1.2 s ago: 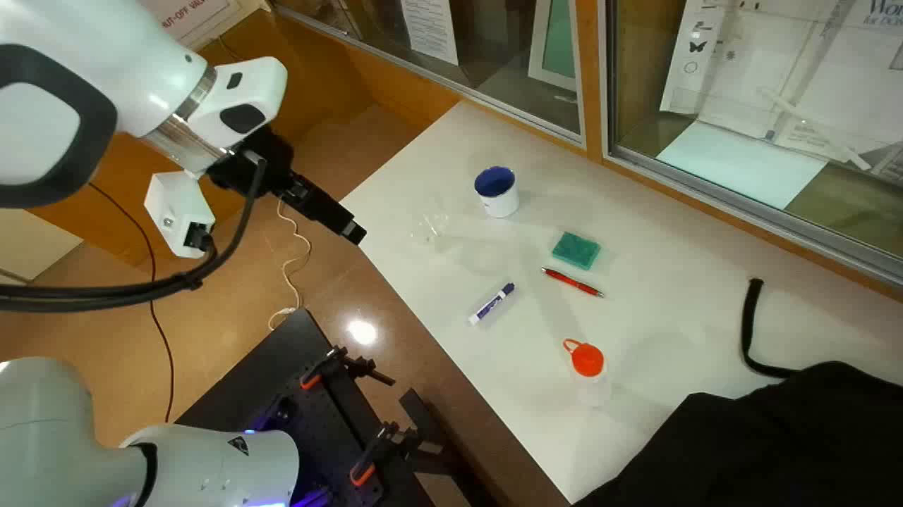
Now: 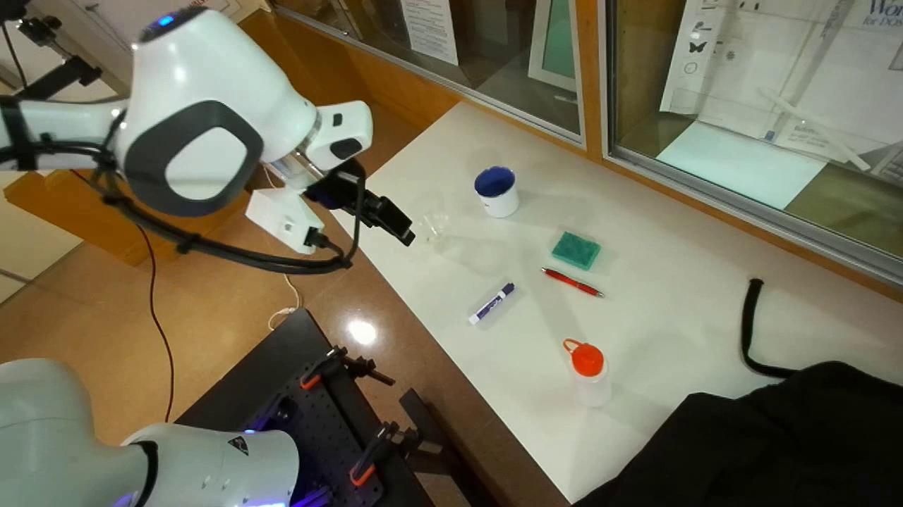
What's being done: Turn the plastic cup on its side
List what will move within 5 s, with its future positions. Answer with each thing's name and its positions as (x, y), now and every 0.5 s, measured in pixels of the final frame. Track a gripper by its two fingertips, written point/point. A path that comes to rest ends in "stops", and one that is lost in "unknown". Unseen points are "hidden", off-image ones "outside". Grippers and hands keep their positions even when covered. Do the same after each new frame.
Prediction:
clear plastic cup: (433, 232) (433, 232) (433, 232) (433, 232) (433, 232) (433, 232) (434, 229) (434, 225) (424, 205) (419, 199) (422, 209)
gripper: (410, 238)/(375, 222) (434, 234)/(399, 224) (425, 218)/(391, 214) (425, 219)/(391, 215) (413, 213)/(381, 212) (416, 217)/(387, 215) (429, 226)/(407, 223) (425, 223)/(419, 222) (414, 202)/(412, 202) (391, 177)/(389, 176) (392, 178)/(390, 178)

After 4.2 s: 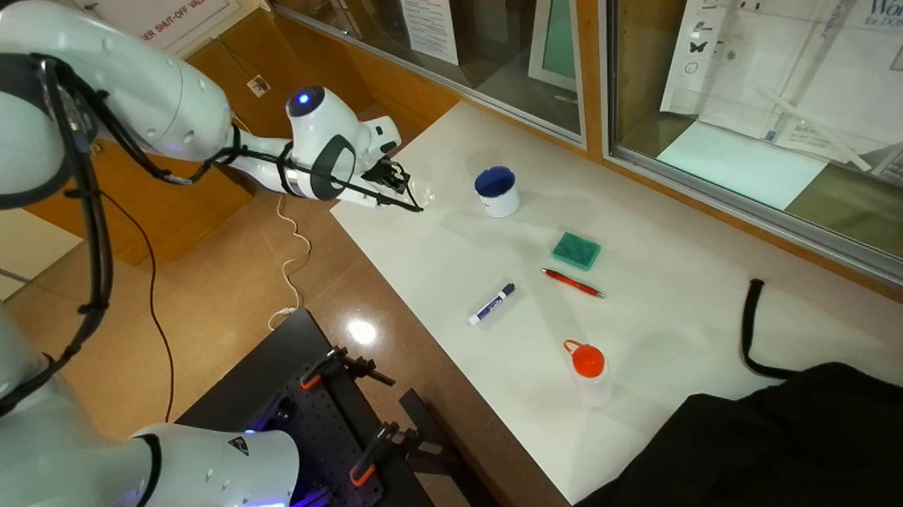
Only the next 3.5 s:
clear plastic cup: (418, 193) (420, 203) (423, 213) (428, 225) (439, 236) stops
gripper: (402, 190)/(401, 189) (382, 170)/(379, 170) (405, 190)/(402, 189) (411, 210)/(409, 209) (424, 228)/(420, 226) (431, 228)/(409, 217) (412, 218)/(377, 202) (404, 223)/(371, 208)

